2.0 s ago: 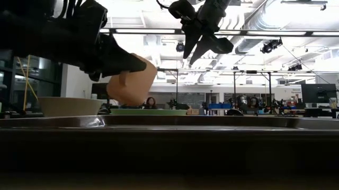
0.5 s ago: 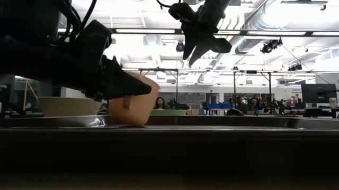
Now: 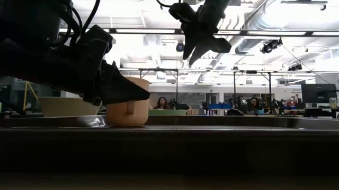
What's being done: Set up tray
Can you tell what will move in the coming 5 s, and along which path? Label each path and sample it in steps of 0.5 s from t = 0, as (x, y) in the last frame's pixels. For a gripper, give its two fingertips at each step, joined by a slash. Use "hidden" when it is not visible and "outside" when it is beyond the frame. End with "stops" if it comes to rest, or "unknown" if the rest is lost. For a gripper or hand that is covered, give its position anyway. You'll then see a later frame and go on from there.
robot's left gripper: (147, 94)/(148, 93) (146, 96)/(148, 95) (146, 98)/(147, 97) (145, 99)/(146, 99) (144, 100)/(147, 99) (143, 100)/(147, 98) (140, 105)/(143, 105) (126, 100)/(128, 99) (117, 100)/(117, 98) (111, 89)/(109, 85) (107, 50)/(105, 40)

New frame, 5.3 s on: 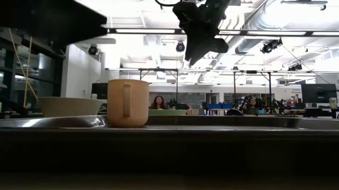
robot's left gripper: (106, 30)/(105, 19) (99, 16)/(100, 7) (90, 11)/(94, 6) (84, 7)/(88, 3) (80, 11)/(83, 8) (78, 18)/(78, 15) (76, 27)/(75, 24) (74, 38)/(72, 36) (77, 29)/(73, 26) (90, 41)/(85, 38) (92, 41)/(86, 37)
robot's right gripper: (187, 60)/(190, 63) (188, 64)/(191, 66) (187, 66)/(190, 68) (184, 65)/(186, 66) (182, 64)/(185, 67) (179, 63)/(183, 65) (177, 70)/(180, 72) (179, 74)/(182, 76) (179, 76)/(182, 78) (181, 79)/(184, 80) (183, 96)/(187, 98)

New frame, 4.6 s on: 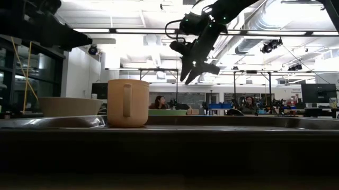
green plate: (149, 113) (149, 113) (149, 113) (149, 113) (150, 113) (150, 113) (153, 113) (154, 113) (155, 113) (157, 112) (159, 107)
robot's left gripper: (92, 41)/(86, 38) (92, 41)/(87, 37) (92, 42)/(88, 39) (93, 43)/(89, 40) (93, 43)/(89, 40) (93, 43)/(89, 40) (93, 43)/(88, 40) (93, 43)/(88, 40) (92, 44)/(88, 41) (91, 48)/(87, 45) (91, 49)/(86, 47)
robot's right gripper: (181, 82)/(184, 84) (184, 99)/(188, 100) (185, 106)/(189, 107) (184, 108)/(188, 109) (183, 116)/(186, 117) (182, 116)/(186, 117) (185, 116)/(185, 116) (186, 116)/(187, 116) (187, 117)/(187, 117) (187, 112)/(187, 112) (189, 100)/(189, 100)

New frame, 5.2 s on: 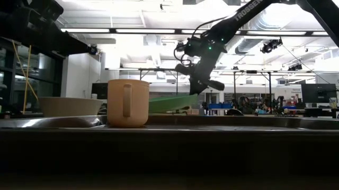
green plate: (160, 105) (165, 87) (171, 75) (177, 64) (181, 60) (186, 53) (198, 34) (205, 18) (208, 9) (213, 10) (220, 20)
robot's right gripper: (190, 99)/(190, 99) (193, 86)/(193, 86) (201, 69)/(201, 69) (208, 63)/(208, 63) (212, 63)/(212, 63) (216, 61)/(216, 61) (233, 38)/(233, 38) (243, 27)/(243, 27) (251, 16)/(251, 16) (257, 16)/(257, 16) (262, 27)/(262, 27)

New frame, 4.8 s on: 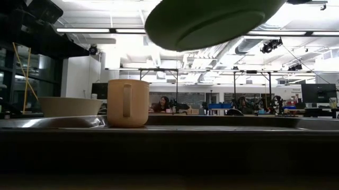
green plate: (218, 16) (224, 26) (231, 36) (233, 43) (229, 63) (227, 79) (224, 86) (218, 93) (202, 106) (199, 105) (198, 105)
robot's left gripper: (89, 53)/(83, 51) (88, 53)/(82, 50) (88, 52)/(82, 50) (88, 53)/(81, 51) (87, 52)/(80, 50) (87, 52)/(79, 49) (87, 52)/(79, 49) (85, 38)/(75, 33) outside outside outside
robot's right gripper: (261, 23)/(261, 23) (268, 28)/(268, 28) (278, 34)/(278, 34) (278, 39)/(278, 39) (283, 69)/(283, 69) (285, 86)/(285, 86) (282, 95)/(282, 95) (277, 102)/(277, 102) (270, 112)/(270, 112) stops

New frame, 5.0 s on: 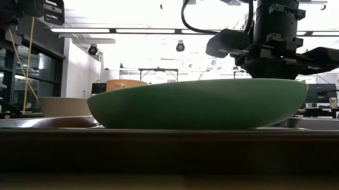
green plate: (198, 105) (198, 113) (192, 113) (200, 108) (197, 113) stops
robot's left gripper: outside outside outside outside outside outside outside (29, 4)/outside (32, 5)/outside (35, 7)/outside (42, 11)/(16, 3)
robot's right gripper: (268, 112)/(268, 112) (267, 122)/(267, 122) (266, 124)/(267, 124) (267, 126)/(277, 127) (266, 123)/(278, 124) (267, 118)/(279, 119) (258, 86)/(270, 89) (242, 59)/(252, 64) (236, 52)/(243, 56) (249, 52)/(254, 54) (258, 43)/(262, 44)

